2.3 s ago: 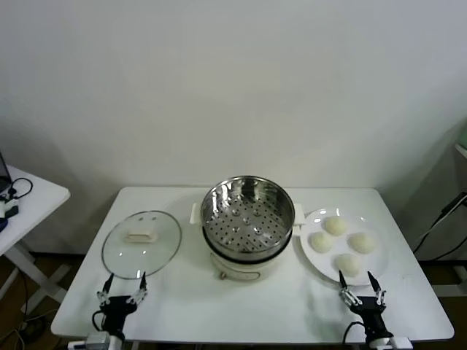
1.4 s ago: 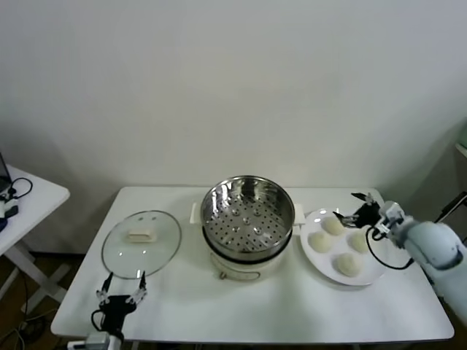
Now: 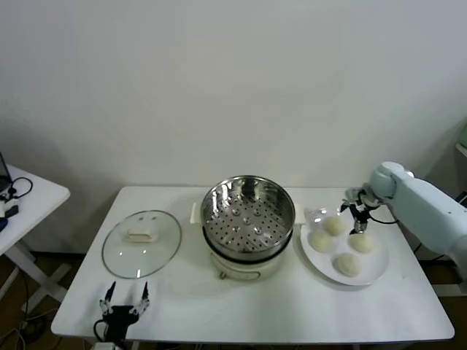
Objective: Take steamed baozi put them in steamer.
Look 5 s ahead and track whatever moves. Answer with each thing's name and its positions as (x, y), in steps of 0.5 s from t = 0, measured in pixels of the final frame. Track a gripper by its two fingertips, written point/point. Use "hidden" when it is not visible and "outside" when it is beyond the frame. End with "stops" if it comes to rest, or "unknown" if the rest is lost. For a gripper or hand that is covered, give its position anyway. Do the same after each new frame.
white steamed baozi: (335, 225) (335, 225) (328, 212) (316, 191) (296, 183) (261, 196) (248, 200) (244, 201) stops
robot's left gripper: (114, 284)/(145, 284) (116, 285)/(147, 284) (117, 285)/(147, 285) (116, 286)/(147, 286) (116, 288)/(146, 288) (114, 289)/(145, 289) (114, 290)/(145, 290) (115, 290)/(145, 290) (113, 290)/(144, 290) (113, 290)/(144, 290) (110, 293)/(141, 293)
robot's right gripper: (339, 212)/(346, 235) (334, 215)/(341, 237) (332, 216)/(337, 233) (318, 183)/(327, 200) (273, 179)/(292, 193) (244, 196)/(265, 203) (235, 198)/(255, 204) (238, 191)/(262, 200) (279, 174)/(301, 191) (328, 201)/(339, 225) (327, 227)/(332, 251)

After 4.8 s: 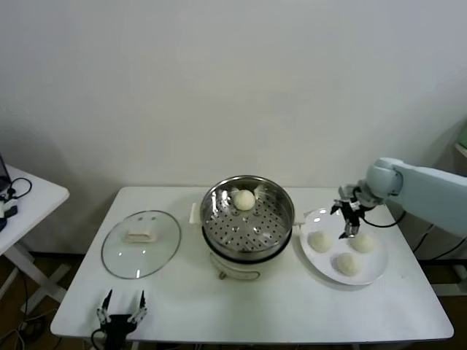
white steamed baozi: (320, 241) (320, 241) (319, 240) (295, 226) (265, 210) (239, 201) (228, 216) (225, 218) stops
robot's right gripper: (331, 219)/(337, 244) (322, 231)/(326, 255) (318, 232)/(320, 250) (321, 206)/(325, 225) (270, 175)/(273, 196) (233, 199)/(238, 220) (226, 209)/(231, 230) (221, 206)/(227, 230) (249, 189)/(257, 214) (316, 203)/(327, 228) (340, 239)/(351, 265)

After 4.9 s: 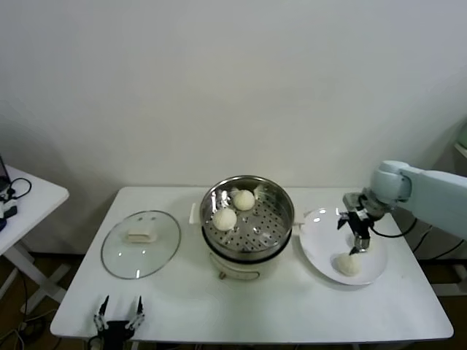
white steamed baozi: (348, 264) (348, 264) (341, 247) (333, 226) (293, 202) (268, 222) (254, 233) (246, 238) stops
robot's left gripper: (107, 298)/(138, 298) (107, 300)/(139, 300) (107, 300)/(139, 300) (108, 301)/(140, 301) (111, 302)/(143, 302) (107, 302)/(139, 301) (105, 300)/(137, 298) (103, 298)/(136, 297) (104, 294)/(137, 292) (105, 289)/(138, 287) (103, 295)/(136, 292)
robot's right gripper: (339, 233)/(349, 259) (344, 250)/(354, 277) (343, 253)/(350, 274) (334, 229)/(345, 249) (283, 197)/(303, 214) (251, 223)/(274, 232) (243, 236)/(264, 242) (235, 234)/(262, 241) (292, 191)/(318, 209) (347, 207)/(365, 231) (359, 221)/(371, 245)

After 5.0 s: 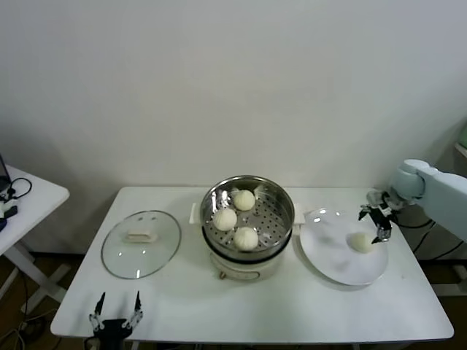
white steamed baozi: (362, 242) (362, 242) (362, 240) (357, 224) (323, 191) (282, 200) (278, 205) (274, 210) (271, 215) stops
robot's left gripper: (103, 295)/(136, 292) (104, 298)/(137, 295) (109, 298)/(142, 297) (110, 295)/(143, 293) (108, 292)/(142, 290) (106, 291)/(139, 289) (106, 292)/(139, 290) (107, 291)/(139, 289) (105, 288)/(138, 286) (100, 283)/(133, 280) (98, 279)/(131, 276)
robot's right gripper: (359, 221)/(371, 245) (359, 230)/(370, 253) (359, 233)/(367, 252) (356, 221)/(363, 237) (319, 180)/(327, 197) (280, 192)/(289, 209) (271, 207)/(279, 223) (267, 200)/(278, 223) (277, 171)/(282, 197) (294, 140)/(279, 162) (333, 153)/(308, 167)

